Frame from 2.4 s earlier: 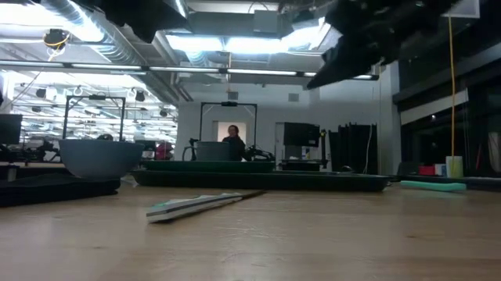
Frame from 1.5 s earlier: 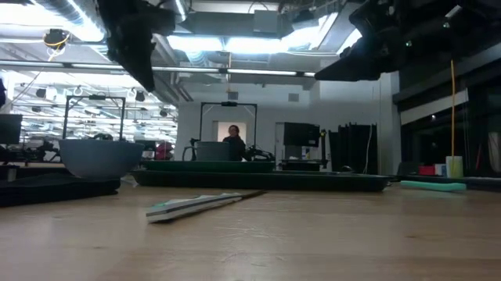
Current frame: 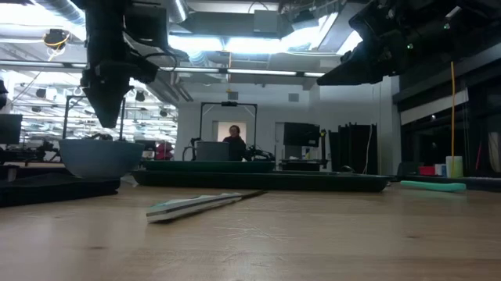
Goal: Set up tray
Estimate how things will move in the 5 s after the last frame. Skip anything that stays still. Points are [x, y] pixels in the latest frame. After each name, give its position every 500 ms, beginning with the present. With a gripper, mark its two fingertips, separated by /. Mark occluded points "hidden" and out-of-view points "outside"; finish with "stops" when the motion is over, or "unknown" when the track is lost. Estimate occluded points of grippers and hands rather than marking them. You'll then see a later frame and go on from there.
blue bowl: [101, 158] [101, 158] [101, 158] [101, 158] [103, 156] [111, 142] [128, 111] [147, 101] [182, 105] [206, 126] [208, 145]
robot's left gripper: [107, 127]/[112, 128] [105, 141]/[107, 144] [110, 145]/[112, 149] [110, 146]/[111, 148] [111, 146]/[111, 147] [115, 133]/[115, 133] [131, 88]/[131, 88] [134, 87]/[134, 87] [177, 87]/[177, 87] [197, 110]/[197, 110] [206, 131]/[206, 131]
robot's right gripper: [317, 82]/[317, 82] [318, 83]/[317, 83] [318, 84]/[317, 84] [318, 84]/[318, 84] [318, 84]/[318, 85] [319, 85]/[318, 85] [313, 72]/[313, 72] [313, 71]/[313, 72] [313, 71]/[312, 72] [319, 85]/[318, 86] [317, 78]/[317, 79]

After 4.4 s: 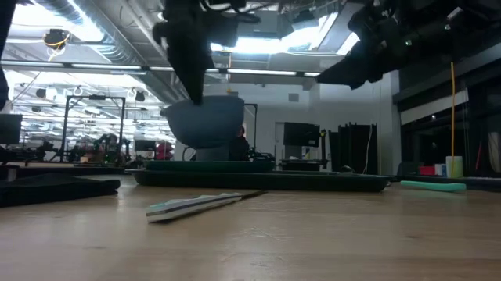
blue bowl: [205, 122] [207, 144] [211, 153] stops
robot's left gripper: [198, 104]/[198, 104] [202, 129]/[202, 129] [205, 139]/[205, 139] [205, 139]/[205, 139] [209, 134]/[207, 134] [208, 97]/[205, 98] [161, 65]/[161, 61] [84, 61]/[84, 54] [4, 68]/[3, 63] outside outside
robot's right gripper: [317, 80]/[316, 81] [317, 79]/[317, 79] [317, 78]/[317, 79] [317, 78]/[317, 79] [317, 79]/[317, 79] [318, 79]/[317, 80] [318, 79]/[317, 80] [315, 68]/[314, 68] [311, 43]/[311, 44] [310, 32]/[310, 33] [310, 28]/[310, 29]

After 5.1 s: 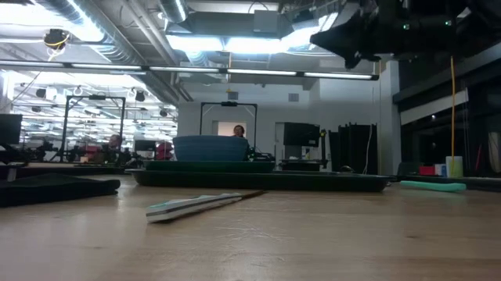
robot's right gripper: [310, 38]/[310, 40] [311, 47]/[310, 48] [312, 43]/[312, 45] [314, 40]/[314, 42] [315, 46]/[314, 47] [317, 56]/[316, 58] [318, 63]/[317, 64] stops

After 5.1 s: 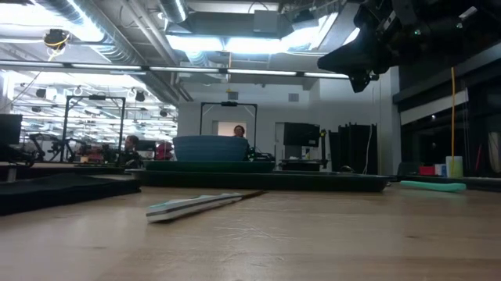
black cloth napkin: [57, 192] [55, 193] [53, 194] [53, 194] [53, 194] [53, 195] [53, 195] [51, 196] [47, 178] [48, 131] [58, 97]
robot's right gripper: [318, 63]/[318, 65] [318, 63]/[318, 65] [318, 63]/[318, 65] [318, 63]/[318, 65] [319, 64]/[318, 66] [319, 67]/[319, 68] [321, 72]/[320, 74] stops

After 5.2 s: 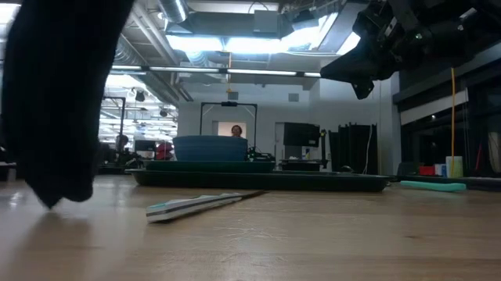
black cloth napkin: [61, 93] [134, 71] [164, 66] [181, 69] [187, 70] [190, 69] [195, 67] [201, 64] [215, 61] [222, 61] [233, 61]
robot's right gripper: [321, 73]/[320, 75] [321, 73]/[320, 74] [312, 32]/[312, 34] outside/[300, 0] outside outside outside/[222, 9] outside/[218, 3] outside/[224, 15] [225, 16]/[229, 21] [225, 4]/[225, 7]

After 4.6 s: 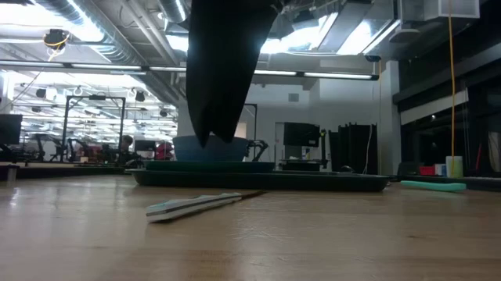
black cloth napkin: [223, 62] [235, 61] [270, 77] [292, 96] [302, 116] [303, 132] [307, 145] [309, 153] stops
robot's left gripper: outside outside outside [180, 4]/[179, 3] [169, 27]/[169, 27] [168, 46]/[168, 46] [180, 64]/[180, 64] [186, 65]/[186, 65] stops
robot's right gripper: [225, 13]/[227, 19] [228, 3]/[228, 4] [266, 20]/[265, 21] [291, 53]/[290, 53] [294, 87]/[294, 86] [291, 110]/[290, 109] [297, 123]/[297, 122] [301, 158]/[301, 158] [300, 158]/[299, 158] [302, 158]/[299, 157] [305, 159]/[301, 158]

